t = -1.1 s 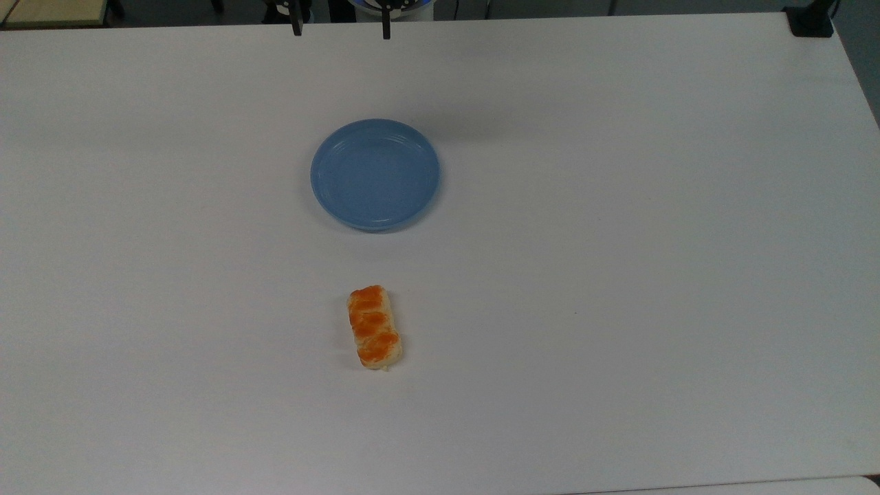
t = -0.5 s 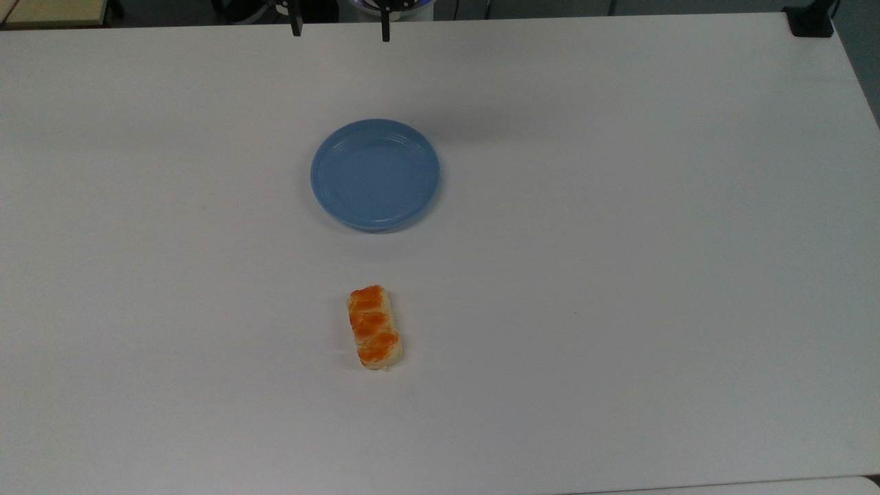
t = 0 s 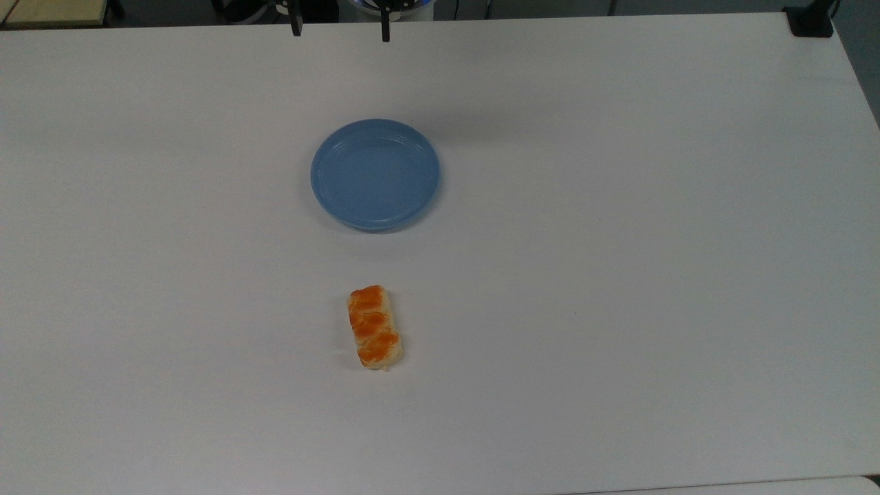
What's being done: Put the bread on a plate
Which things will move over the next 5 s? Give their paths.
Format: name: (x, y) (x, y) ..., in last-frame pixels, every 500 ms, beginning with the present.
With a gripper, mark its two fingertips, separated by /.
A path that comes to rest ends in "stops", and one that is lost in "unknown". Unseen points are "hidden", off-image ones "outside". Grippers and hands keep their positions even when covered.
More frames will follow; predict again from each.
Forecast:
gripper: (301, 30)/(381, 35) (302, 31)/(383, 35) (304, 31)/(385, 34) (307, 30)/(387, 30) (303, 104)/(380, 104) (297, 225)/(367, 225) (304, 280)/(369, 275) (338, 296)/(402, 290) (357, 308)/(418, 304) (345, 309)/(404, 306) (363, 315)/(383, 314)

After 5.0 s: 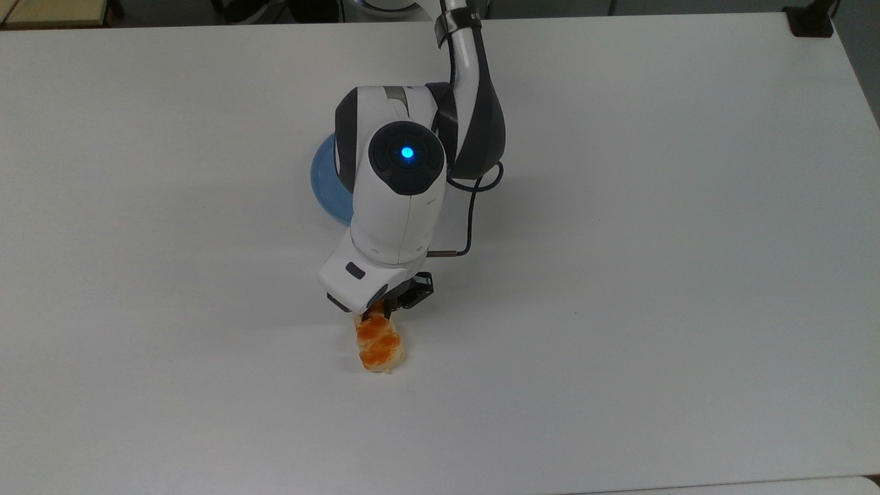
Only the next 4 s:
orange-topped bread: (378, 331) (373, 314) (351, 183) (362, 120) (369, 138) (375, 155) (381, 170) stops
gripper: (362, 315)/(384, 314) (358, 304)/(377, 303) (335, 166)/(357, 166) (346, 103)/(367, 104) (355, 124)/(374, 124) (360, 139)/(384, 141) (351, 137)/(393, 141) (287, 76)/(360, 93) (229, 9)/(312, 26)

